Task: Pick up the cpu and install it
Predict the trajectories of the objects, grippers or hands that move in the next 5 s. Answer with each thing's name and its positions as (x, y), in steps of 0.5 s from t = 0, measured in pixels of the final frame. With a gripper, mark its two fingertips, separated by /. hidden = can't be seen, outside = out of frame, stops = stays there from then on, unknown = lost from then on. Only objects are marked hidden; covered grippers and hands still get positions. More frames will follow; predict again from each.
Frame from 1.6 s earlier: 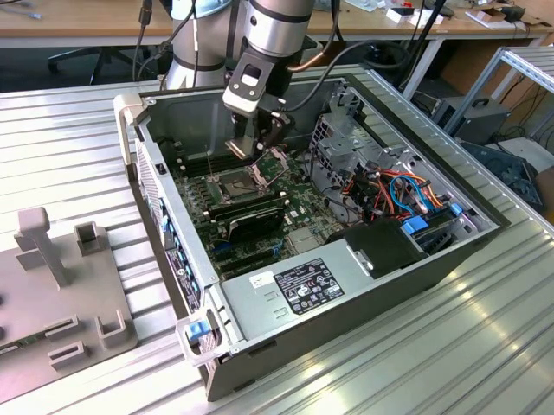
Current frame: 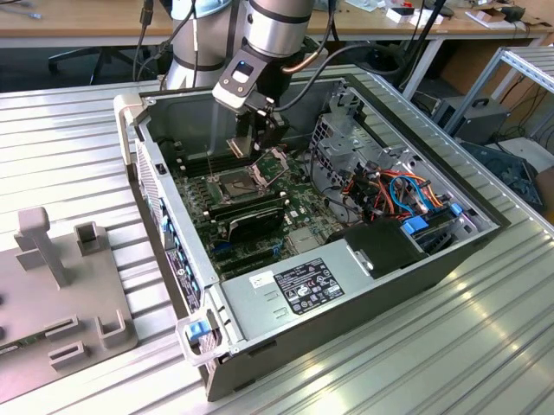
square silver CPU chip: (241, 147) (241, 149) (241, 150) (241, 152) (241, 154) (241, 156) (241, 158) (241, 161) (241, 163) (240, 168) (240, 173)
gripper: (255, 155)/(242, 137) (257, 156)/(245, 138) (256, 157)/(244, 140) (255, 161)/(243, 143) (254, 161)/(242, 144) (254, 161)/(242, 144) (254, 164)/(242, 147) (253, 168)/(241, 150) (252, 172)/(240, 155) (251, 175)/(240, 158) (251, 178)/(240, 161)

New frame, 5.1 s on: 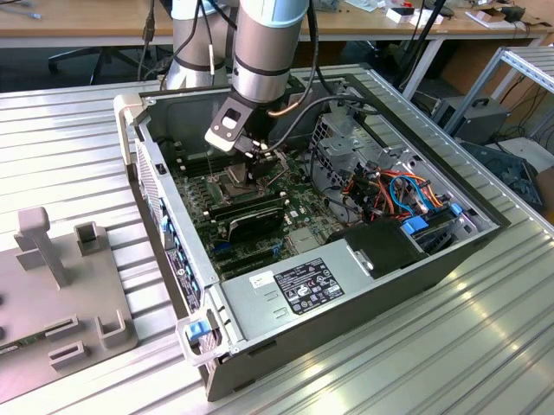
gripper: (250, 180)/(239, 162) (249, 184)/(239, 167) (249, 186)/(238, 169) (248, 187)/(238, 170) stops

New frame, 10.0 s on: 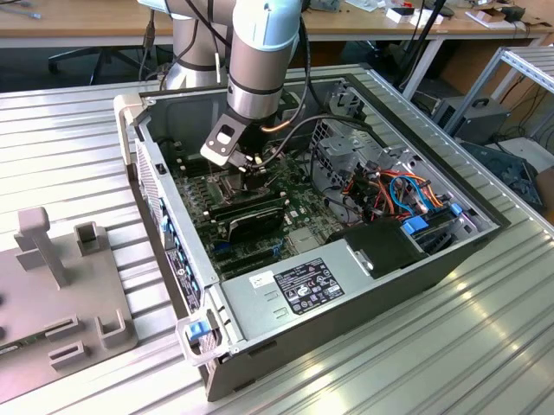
gripper: (246, 191)/(236, 174) (246, 191)/(236, 174) (246, 191)/(236, 174) (246, 191)/(236, 174) (246, 192)/(236, 174) (246, 192)/(236, 174) (247, 193)/(235, 173) (247, 191)/(236, 171) (248, 187)/(236, 167) (249, 182)/(237, 162) (249, 182)/(237, 161)

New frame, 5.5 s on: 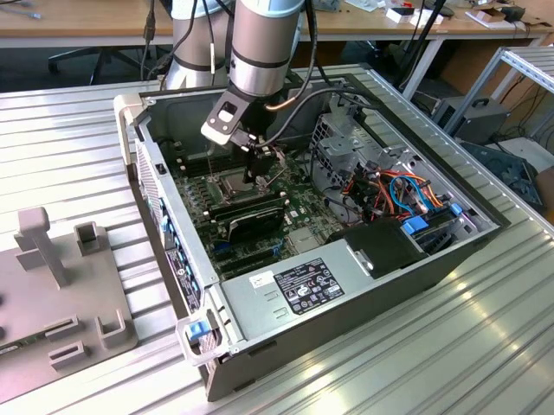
gripper: (250, 180)/(238, 160) (250, 179)/(237, 159) (249, 179)/(237, 159) (249, 179)/(237, 159) (246, 175)/(240, 165) (243, 170)/(243, 170) (243, 170)/(243, 170) (243, 170)/(243, 170) (243, 169)/(243, 169) (245, 162)/(244, 162) (245, 162)/(245, 162)

